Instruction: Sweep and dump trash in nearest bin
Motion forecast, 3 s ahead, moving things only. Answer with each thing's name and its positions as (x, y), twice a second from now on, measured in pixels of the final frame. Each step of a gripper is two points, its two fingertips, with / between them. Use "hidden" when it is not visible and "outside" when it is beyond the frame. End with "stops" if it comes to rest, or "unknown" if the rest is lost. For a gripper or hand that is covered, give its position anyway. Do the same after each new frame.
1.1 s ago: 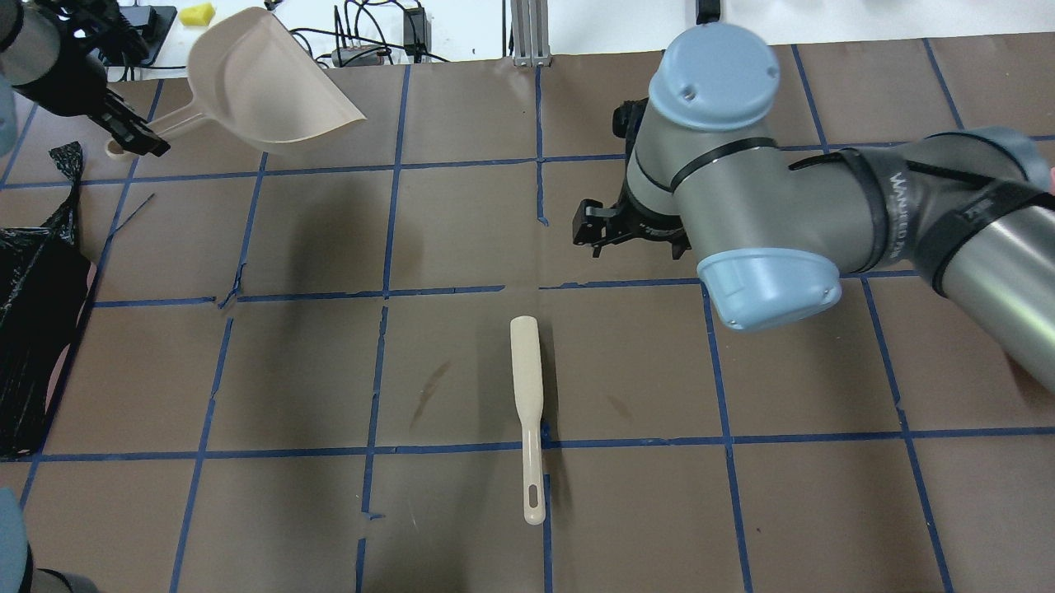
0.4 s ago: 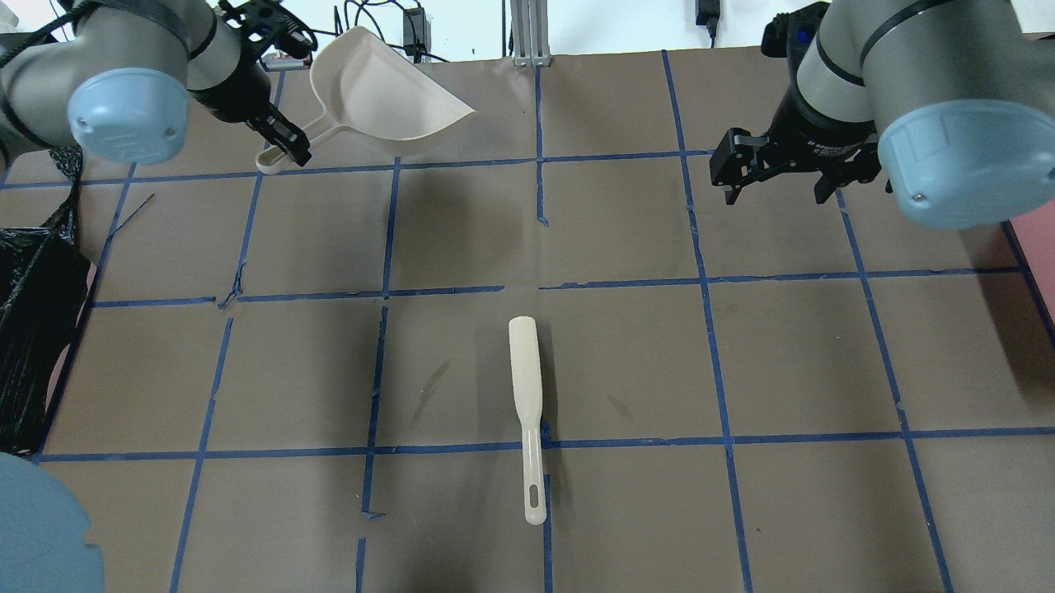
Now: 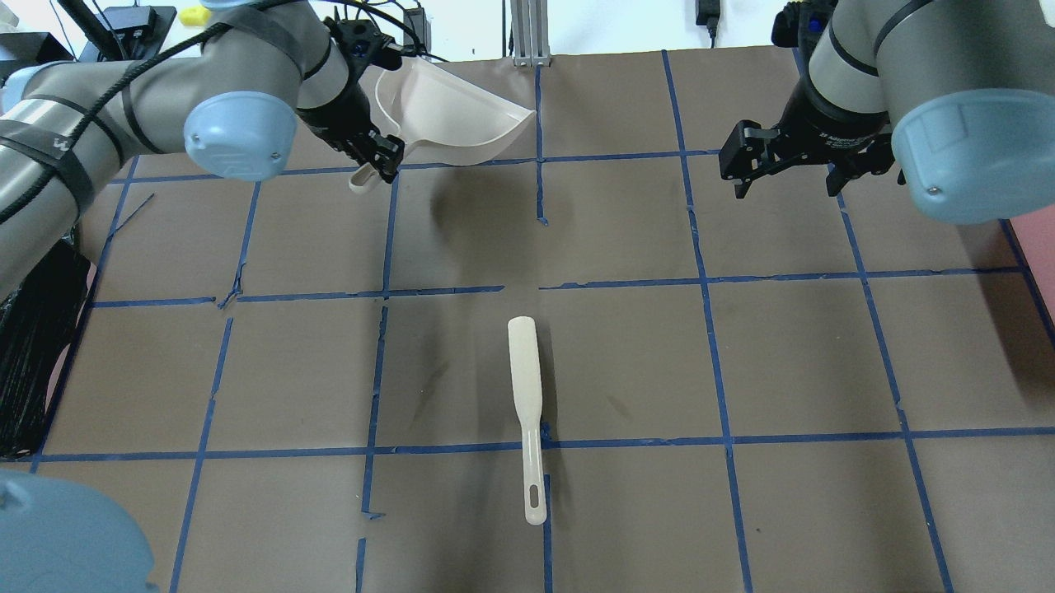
white plastic dustpan: (448, 117) (518, 152) (535, 170) (547, 188) stops
robot's left gripper: (379, 173)/(397, 181) (463, 208)/(482, 215) (498, 228)/(517, 232) (512, 246)/(532, 249) (491, 233)/(540, 240) (378, 199)/(444, 202) (273, 209)/(357, 215)

